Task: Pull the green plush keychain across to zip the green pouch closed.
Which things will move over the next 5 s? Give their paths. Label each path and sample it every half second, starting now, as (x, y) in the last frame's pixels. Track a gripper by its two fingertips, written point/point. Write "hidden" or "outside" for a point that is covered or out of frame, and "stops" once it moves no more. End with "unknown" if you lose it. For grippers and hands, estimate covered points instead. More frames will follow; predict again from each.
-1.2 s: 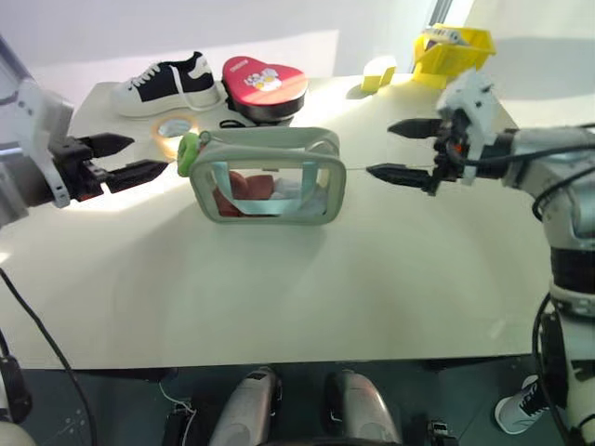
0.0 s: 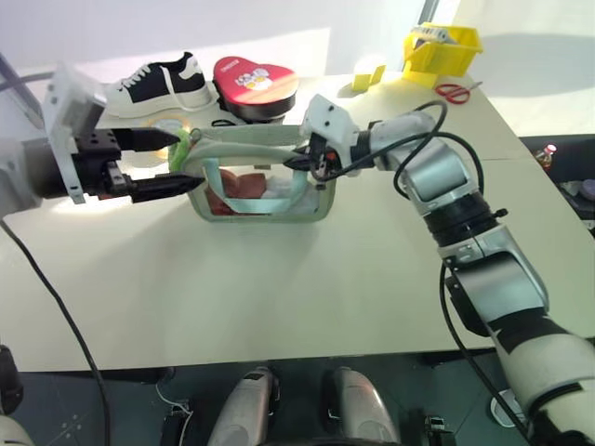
green pouch with clear window: (259, 174) (256, 185) (253, 198) (254, 202) (255, 203) (255, 203) (256, 203) (256, 203) stops
green plush ring keychain: (179, 151) (174, 163) (169, 178) (169, 182) (172, 182) (178, 149) (209, 161) (221, 166) (221, 162) (222, 158) (223, 157)
left gripper: (181, 139)/(205, 179) (147, 136)/(176, 172) (112, 133)/(146, 164) (116, 151)/(149, 176) (150, 162)/(174, 181) (171, 136)/(178, 146) (205, 140)/(212, 154) (163, 143)/(183, 177) (188, 184)/(194, 195) (199, 192)/(201, 196) (201, 190)/(203, 194)
right gripper: (291, 151)/(282, 164) (295, 155)/(287, 181) (302, 158)/(297, 200) (304, 177)/(299, 206) (300, 194)/(296, 205) (300, 192)/(296, 202) (300, 189)/(296, 199) (300, 188)/(296, 198) (299, 188)/(294, 198) (277, 163)/(262, 175) (241, 145)/(228, 162)

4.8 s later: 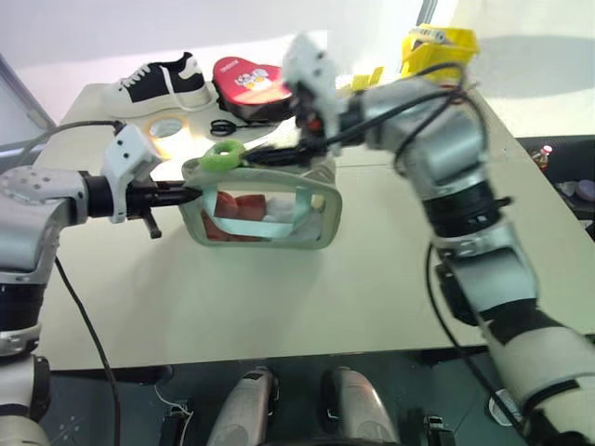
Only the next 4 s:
green pouch with clear window: (260, 202) (260, 200) (263, 198) (263, 197) (267, 196) (268, 195) stops
green plush ring keychain: (223, 156) (223, 158) (267, 129) (261, 156) (264, 156) (294, 152) (366, 142) hidden (344, 210)
left gripper: (201, 190)/(203, 194) (202, 190)/(204, 193) (203, 190)/(205, 193) (203, 188)/(205, 192) (207, 188)/(209, 192) (208, 187)/(210, 191) (208, 187)/(210, 191) (210, 187)/(212, 190) (200, 176)/(215, 200)
right gripper: (260, 144)/(239, 158) (213, 148)/(211, 169) (271, 119)/(270, 126) (335, 134)/(332, 147) (276, 135)/(270, 167) (287, 136)/(280, 168) (366, 133)/(363, 146) (354, 197)/(352, 205) (378, 150)/(359, 183)

